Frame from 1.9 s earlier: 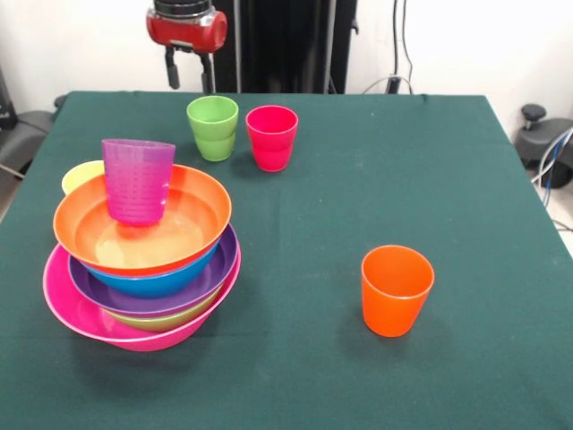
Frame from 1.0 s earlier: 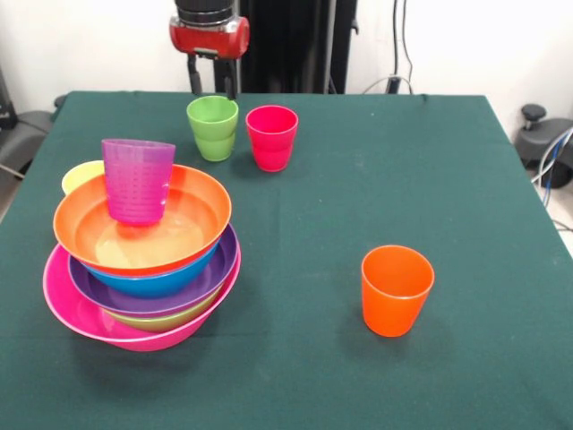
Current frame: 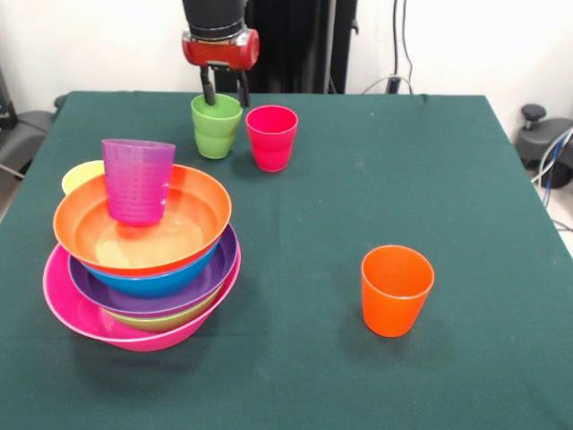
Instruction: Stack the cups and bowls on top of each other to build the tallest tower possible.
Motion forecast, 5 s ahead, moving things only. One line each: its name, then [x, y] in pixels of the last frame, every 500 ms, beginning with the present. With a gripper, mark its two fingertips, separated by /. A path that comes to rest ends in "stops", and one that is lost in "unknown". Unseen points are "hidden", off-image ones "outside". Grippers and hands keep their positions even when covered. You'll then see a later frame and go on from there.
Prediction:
green cup: [216, 125] [217, 125] [215, 126] [211, 127] [211, 127] [211, 127] [203, 129] [201, 129] stops
pink-red cup: [271, 138] [271, 138] [271, 138] [271, 138] [270, 138] [267, 136] [259, 147] [243, 161] [229, 173] [221, 183] [218, 188]
gripper: [243, 114]/[218, 112] [243, 114]/[218, 112] [242, 114]/[218, 112] [244, 113]/[219, 111] [247, 114]/[221, 112] [243, 122]/[217, 120] [224, 148]/[199, 144] [234, 154]/[210, 151] [230, 153]/[206, 149] [224, 152]/[200, 148] [221, 151]/[196, 146]

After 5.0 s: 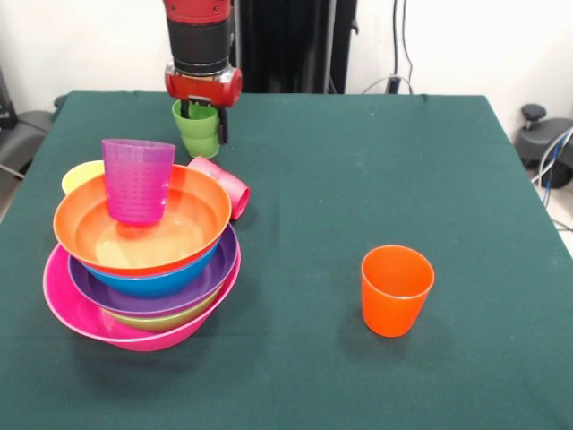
green cup: [197, 128] [195, 127] [176, 125] [176, 125] [167, 116] [166, 74] [193, 62] [254, 76] [305, 93] [333, 92] [358, 82]
gripper: [221, 151]/[196, 146] [220, 150]/[196, 146] [199, 143]/[199, 143] [198, 143]/[198, 143] [190, 134]/[190, 134] [184, 92]/[184, 92] [222, 83]/[222, 83] [288, 99]/[288, 99] [338, 116]/[338, 116] [366, 117]/[366, 117] [395, 106]/[395, 106]

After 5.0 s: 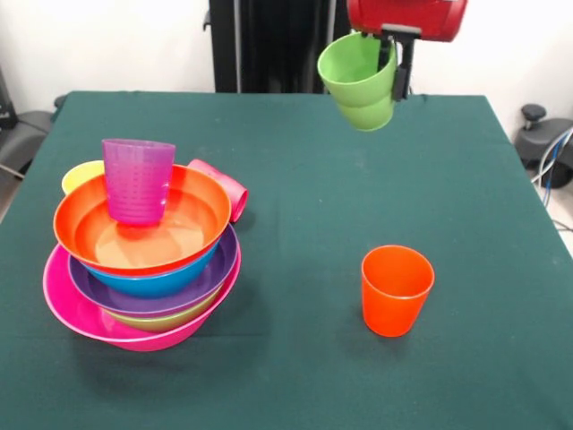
green cup: [358, 82] [365, 116] [337, 188] [339, 214] [370, 206] [377, 194] [364, 190] [360, 205] [360, 219] [364, 219] [386, 222]
gripper: [395, 106]/[395, 106] [403, 146]/[403, 146] [370, 222]/[370, 222] [373, 248]/[373, 248] [409, 245]/[409, 245] [419, 222]/[419, 222] [399, 223]/[399, 223] [394, 243]/[394, 243] [392, 255]/[392, 255] [397, 256]/[397, 256] [418, 259]/[418, 259]

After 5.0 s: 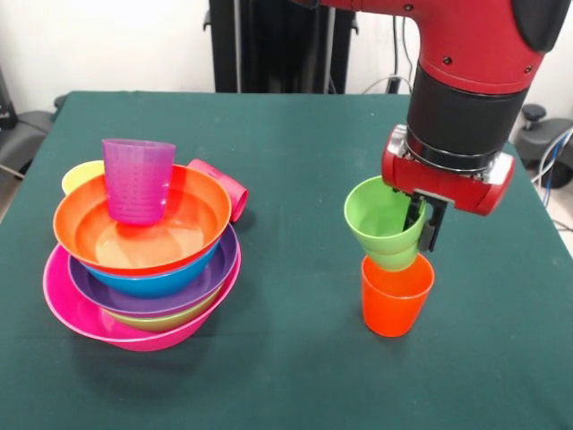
green cup: [386, 222] [383, 229] [375, 245] [370, 258] [362, 263] [356, 262] [354, 256] [366, 247] [370, 243] [367, 239] [367, 208]
orange cup: [396, 290] [394, 290] [390, 290] [381, 290] [371, 289] [365, 288] [364, 286] [373, 283] [377, 279] stops
gripper: [418, 259]/[418, 259] [420, 260]/[420, 260] [411, 275]/[411, 275] [400, 302]/[400, 302] [391, 301]/[391, 301] [385, 300]/[385, 300] [382, 296]/[382, 296] [396, 286]/[396, 286] [400, 282]/[400, 282] [397, 278]/[397, 278] [398, 246]/[398, 246]

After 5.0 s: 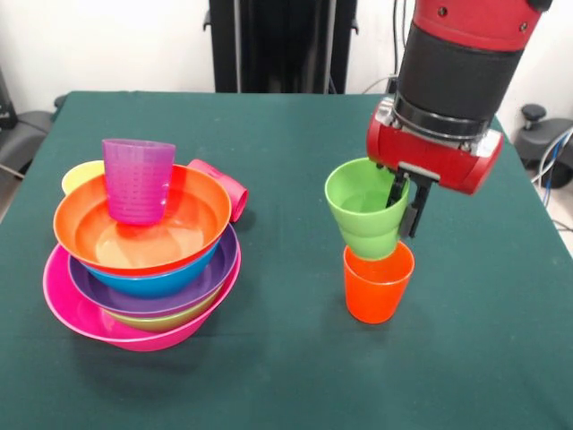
green cup: [367, 208] [379, 190] [387, 189] [387, 189] [383, 186] [381, 184] [378, 184] [378, 232] [378, 264] stops
gripper: [398, 246]/[398, 246] [410, 227]/[410, 227] [419, 227]/[419, 227] [418, 226]/[418, 226] [415, 222]/[415, 222] [412, 221]/[412, 221] [409, 221]/[409, 221] [415, 225]/[398, 218] [428, 230]/[386, 214] [427, 230]/[386, 214] [415, 250]/[374, 233]

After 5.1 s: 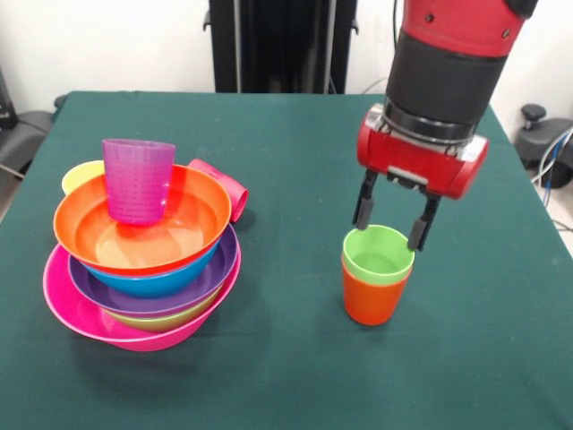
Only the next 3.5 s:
gripper: [408, 259]/[368, 242] [390, 290]/[352, 273] [383, 297]/[346, 280] [394, 293]/[357, 277] [413, 269]/[373, 252] [420, 250]/[378, 234] [415, 254]/[374, 237] [412, 262]/[373, 245]

